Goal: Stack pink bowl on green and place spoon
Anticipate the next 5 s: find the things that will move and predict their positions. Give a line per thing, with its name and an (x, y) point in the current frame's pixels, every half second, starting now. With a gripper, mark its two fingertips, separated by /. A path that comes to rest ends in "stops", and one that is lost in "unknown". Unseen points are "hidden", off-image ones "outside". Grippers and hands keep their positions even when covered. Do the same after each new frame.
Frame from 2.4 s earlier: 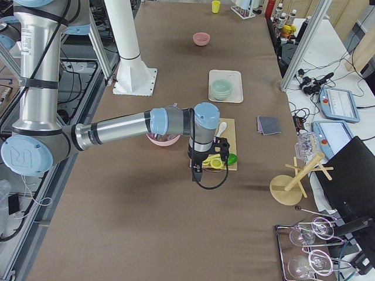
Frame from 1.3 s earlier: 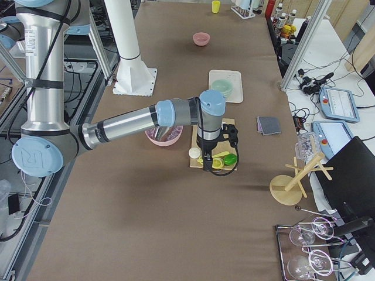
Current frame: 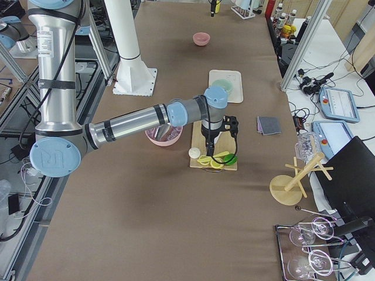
small pink bowl: (202, 39) (202, 39) (202, 39) (202, 39) (205, 40) (207, 42) (216, 48) (220, 60) (223, 72) (222, 76) (221, 81)
robot's left gripper: (212, 14)/(211, 17) (204, 24)/(202, 29) (201, 31)/(199, 35) (201, 34)/(200, 35) (201, 35)/(201, 35) (207, 37)/(207, 37) (215, 41)/(215, 42) (214, 57)/(214, 57) (220, 67)/(220, 67) (218, 73)/(218, 73) (218, 74)/(218, 75)

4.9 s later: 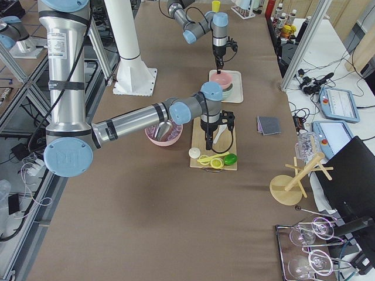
robot's left gripper: (217, 74)/(217, 74) (219, 76)/(219, 77) (217, 78)/(218, 78) (217, 78)/(217, 78) (218, 78)/(218, 78) (218, 78)/(218, 79) (219, 73)/(220, 77) (222, 49)/(222, 54) (226, 22)/(223, 27) (228, 3)/(223, 8) (227, 2)/(222, 6)
robot's right gripper: (208, 134)/(208, 149) (208, 134)/(208, 149) (208, 135)/(208, 150) (208, 135)/(208, 150) (208, 135)/(208, 150) (208, 135)/(208, 150) (208, 134)/(209, 149) (209, 128)/(211, 143) (212, 126)/(218, 138) (216, 126)/(228, 135) (220, 130)/(233, 138)

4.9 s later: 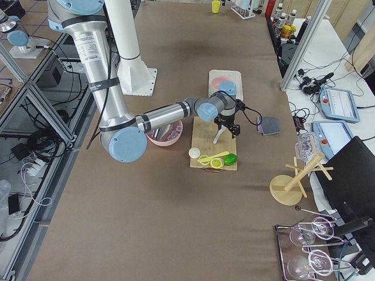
white spoon: (220, 132) (220, 132) (220, 132) (220, 132) (220, 133) (221, 133) (220, 119) (219, 100) (218, 81) stops
robot's right gripper: (220, 130)/(233, 138) (218, 130)/(228, 137) (216, 132)/(226, 139) (216, 134)/(224, 139) (217, 135)/(222, 139) (219, 135)/(220, 135) (220, 118)/(220, 119) (213, 90)/(214, 91) (214, 79)/(214, 80) stops

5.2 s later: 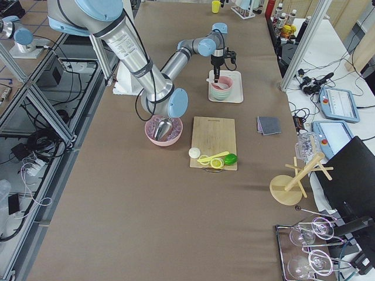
robot's left gripper: (225, 3)/(220, 8) (225, 3)/(220, 8) (221, 1)/(218, 5) outside outside outside stops
robot's right gripper: (216, 81)/(216, 83) (219, 78)/(220, 86) (227, 90)/(229, 100) (237, 102)/(239, 114) (242, 128)/(245, 142) (233, 164)/(237, 183) (216, 188)/(216, 210) (202, 191)/(200, 214) (199, 190)/(197, 212) (199, 185)/(197, 207) (200, 184)/(198, 207)

